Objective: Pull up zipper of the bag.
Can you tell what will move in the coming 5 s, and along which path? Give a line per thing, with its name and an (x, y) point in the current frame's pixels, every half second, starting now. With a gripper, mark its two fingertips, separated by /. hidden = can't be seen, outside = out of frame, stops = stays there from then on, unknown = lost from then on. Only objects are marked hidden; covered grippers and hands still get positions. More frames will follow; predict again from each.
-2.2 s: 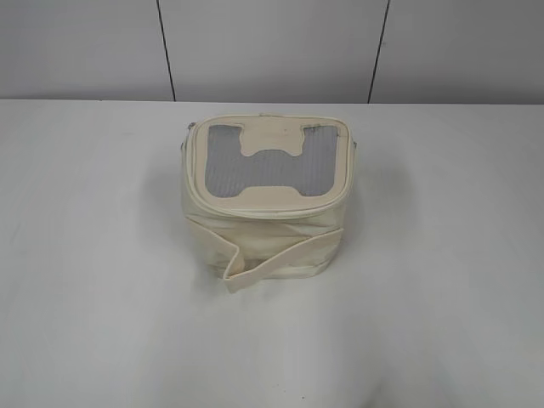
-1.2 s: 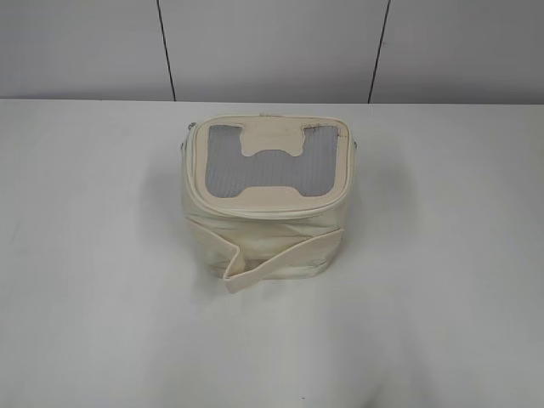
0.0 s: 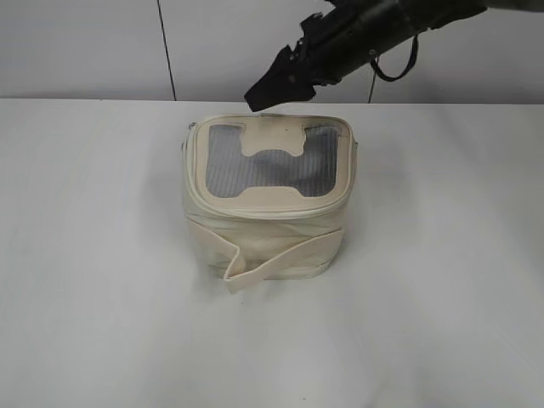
cream fabric bag with mesh lid: (269, 197) (269, 198) (269, 198) (269, 198) (269, 198) (269, 198) (267, 200) (263, 205) (262, 209) stops
metal ring zipper pull: (189, 133) (187, 135) (187, 136) (187, 136) (187, 136) (187, 136) (184, 157) (175, 206) (198, 249) (285, 260) (277, 252)
robot's left gripper: outside outside (39, 86)/(60, 90) (107, 93)/(116, 98) (157, 129)/(171, 156) (177, 131)/(189, 154) (191, 153)/(192, 153) (141, 183)/(142, 184) (186, 278)/(186, 279) (292, 285)/(295, 288) (198, 165)/(216, 178)
robot's right gripper: (248, 104)/(263, 94) (240, 129)/(247, 123) (244, 130)/(245, 128) (244, 130)/(245, 129) (244, 130)/(245, 129) (243, 130)/(245, 129) (243, 130)/(245, 129) (240, 131)/(242, 130) (235, 134)/(236, 134) (237, 136)/(240, 136) (341, 80)/(359, 87)

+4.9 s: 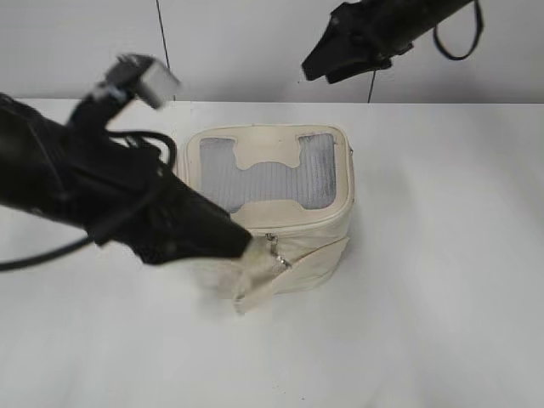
cream fabric bag with mesh lid: (265, 210) (265, 210) (266, 210) (266, 211) (266, 211) (267, 211) (267, 210) (269, 207) (278, 203) (286, 198) (280, 192)
metal ring zipper pull: (278, 252) (273, 252) (273, 251) (274, 249) (274, 246) (276, 246) (275, 244) (280, 238) (301, 232) (311, 225) (271, 219)
metal ring zipper pull: (351, 153) (351, 153) hidden hidden (349, 166) (356, 176) (332, 210) (307, 237) (330, 232) (339, 225) (281, 217)
robot's left gripper: (228, 226)/(246, 248) (266, 74)/(278, 81) (302, 120)/(312, 132) (301, 137)/(303, 139) (301, 138)/(303, 139) (302, 137)/(303, 139) (301, 137)/(303, 138) (302, 138)/(304, 139) (302, 137)/(305, 138) (308, 121)/(310, 121) (306, 118)/(308, 118)
robot's right gripper: (306, 74)/(325, 79) (380, 160)/(400, 159) (374, 190)/(394, 189) (361, 187)/(379, 185) (332, 183)/(349, 177) (344, 191)/(345, 191) (367, 228)/(367, 228) (235, 258)/(236, 258) (270, 291)/(271, 291) (348, 262)/(349, 261) (246, 237)/(246, 236)

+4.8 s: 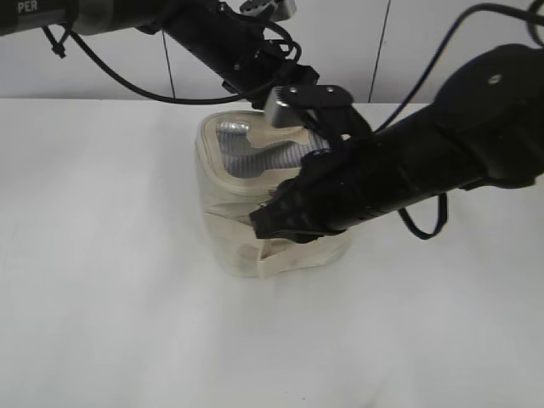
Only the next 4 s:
metal ring zipper pull: (277, 215) (289, 220) (285, 223) stops
robot's left gripper: (306, 118)/(309, 118) (294, 113)/(309, 114) (274, 22)/(293, 22) (79, 77)/(101, 84) outside stops
robot's right gripper: (260, 231)/(260, 231) (282, 259)/(309, 249) (413, 230)/(447, 222) outside outside stops

